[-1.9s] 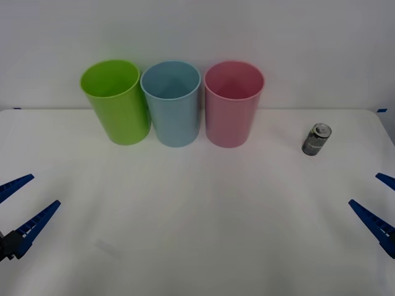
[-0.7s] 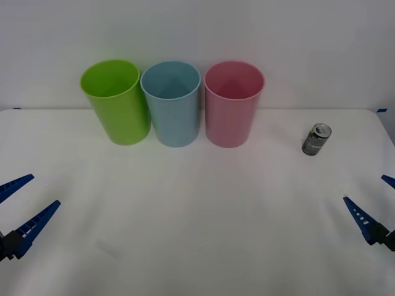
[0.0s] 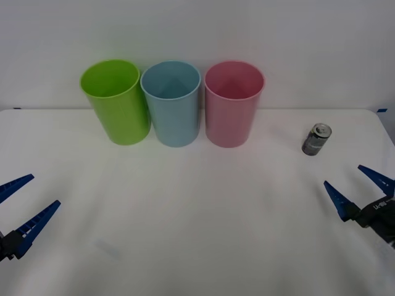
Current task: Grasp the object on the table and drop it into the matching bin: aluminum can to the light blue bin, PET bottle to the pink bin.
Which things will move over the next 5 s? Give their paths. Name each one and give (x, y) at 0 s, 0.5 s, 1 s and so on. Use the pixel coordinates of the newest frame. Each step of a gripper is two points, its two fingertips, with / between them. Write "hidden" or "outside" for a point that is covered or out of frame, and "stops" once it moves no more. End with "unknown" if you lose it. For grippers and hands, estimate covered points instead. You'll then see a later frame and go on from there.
right gripper: (325, 182)/(359, 166) (314, 166)/(348, 154) (308, 155)/(341, 145) (304, 146)/(337, 138) (301, 139)/(334, 133) (300, 138)/(332, 132) (299, 136)/(330, 131) (306, 137)/(323, 133) (305, 138)/(322, 135) (305, 138)/(322, 134) (300, 135)/(317, 130)

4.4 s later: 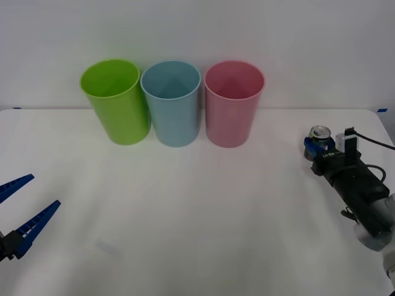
dark aluminum can: (317, 144) (313, 140) (309, 136) (305, 130) (291, 104) (275, 85) (256, 72) (235, 60) (213, 52) (191, 45) (172, 44)
right gripper: (305, 139)/(323, 135) (301, 135)/(318, 131) (296, 132)/(314, 126) (291, 127)/(309, 120) (277, 102)/(295, 95) (261, 82)/(280, 76) (242, 70)/(260, 63) (222, 57)/(239, 51) (200, 49)/(217, 43) (178, 42)/(196, 36) (158, 41)/(176, 35)

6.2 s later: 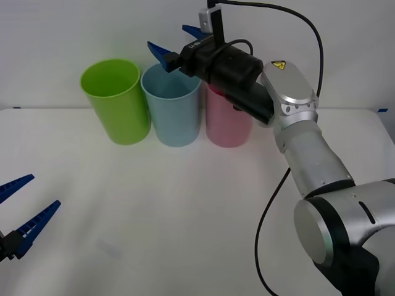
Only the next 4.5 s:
right gripper: (148, 43)/(183, 27) (159, 54)/(190, 35) (174, 65)/(204, 43) (195, 81)/(222, 56) (220, 104)/(246, 76) (247, 131)/(274, 101) (274, 157)/(302, 125) (303, 176)/(330, 144) (328, 197)/(357, 164) (350, 219)/(381, 185)

